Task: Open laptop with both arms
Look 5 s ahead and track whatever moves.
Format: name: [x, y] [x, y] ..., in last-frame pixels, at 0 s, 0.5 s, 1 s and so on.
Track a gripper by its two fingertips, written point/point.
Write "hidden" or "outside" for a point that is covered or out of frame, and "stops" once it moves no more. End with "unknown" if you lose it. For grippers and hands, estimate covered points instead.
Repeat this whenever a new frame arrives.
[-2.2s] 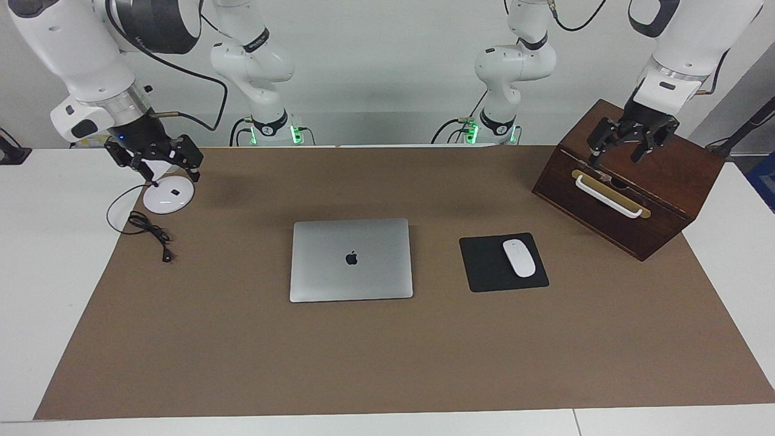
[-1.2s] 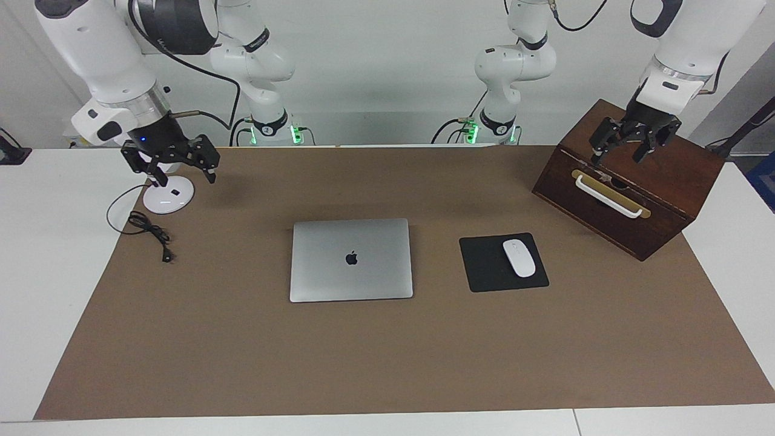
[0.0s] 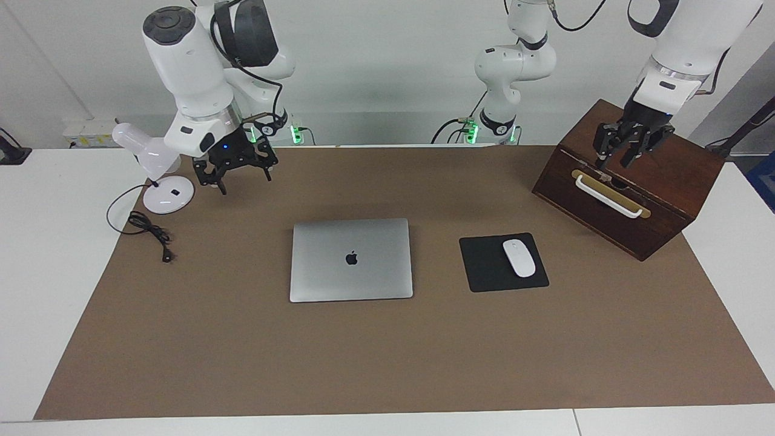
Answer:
robot's left gripper: [601, 165]/[626, 163] [614, 168]/[614, 168] [588, 178]/[588, 178] [547, 193]/[548, 193] [514, 207]/[514, 207] [479, 213]/[479, 213] [444, 213]/[444, 213] [418, 210]/[418, 210] [413, 212]/[413, 213] [409, 217]/[409, 217] [401, 223]/[401, 223]
robot's right gripper: [225, 191]/[266, 179] [255, 191]/[292, 176] [286, 194]/[317, 177] [297, 198]/[323, 182] [303, 208]/[325, 192] [311, 215]/[331, 201] [315, 223]/[333, 211] [316, 226]/[335, 213] stops

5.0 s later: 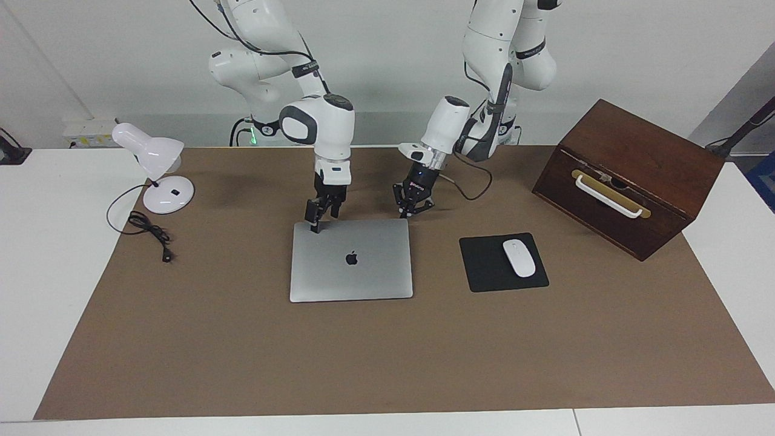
robot's right gripper: [316, 231]/[334, 218] [317, 233]/[335, 219] [317, 233]/[335, 220] [318, 238]/[337, 224] [319, 242]/[338, 228] [317, 247]/[338, 234] [317, 250]/[338, 237] [283, 266]/[310, 250] [258, 288]/[289, 269] [249, 304]/[284, 284] [245, 307]/[282, 286]

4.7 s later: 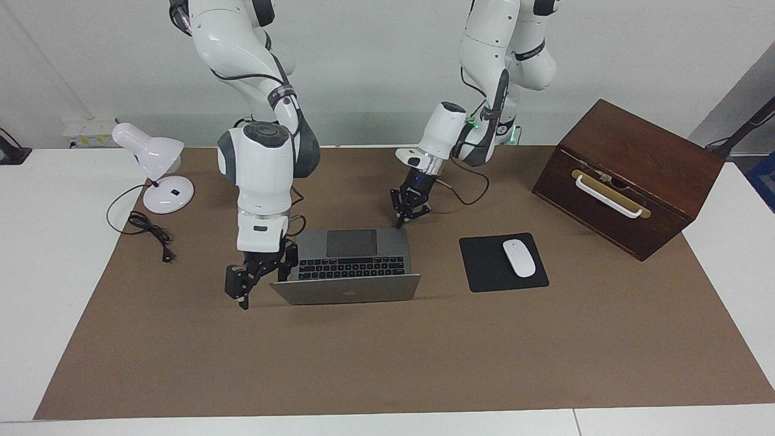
robot's left gripper: [398, 228]/[399, 228] [398, 228]/[399, 228] [398, 228]/[398, 228] [400, 222]/[401, 222] [428, 200]/[428, 200] [471, 176]/[494, 182] [517, 176]/[553, 180] [574, 173]/[609, 172] [599, 164]/[635, 160] [598, 154]/[634, 151] [597, 154]/[633, 150]
robot's right gripper: [244, 306]/[280, 286] [245, 300]/[282, 279] [244, 263]/[282, 243] [240, 226]/[280, 209] [239, 197]/[281, 186] [222, 173]/[266, 165] [219, 156]/[263, 152] [215, 157]/[258, 154] [214, 157]/[257, 154] [211, 160]/[254, 158] [204, 158]/[246, 158]

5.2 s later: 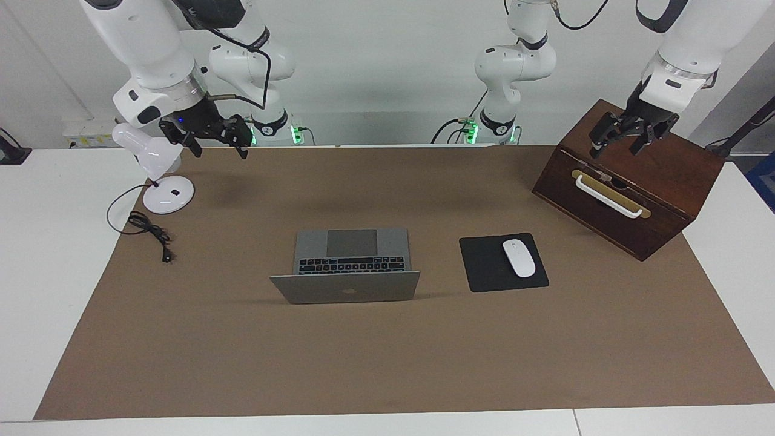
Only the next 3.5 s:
robot's right gripper: [201, 154]/[243, 156] [195, 155]/[236, 159] [191, 156]/[233, 161] [192, 158]/[233, 163] [190, 165]/[232, 170] [190, 165]/[231, 170] [189, 165]/[230, 170] [179, 171]/[220, 177]

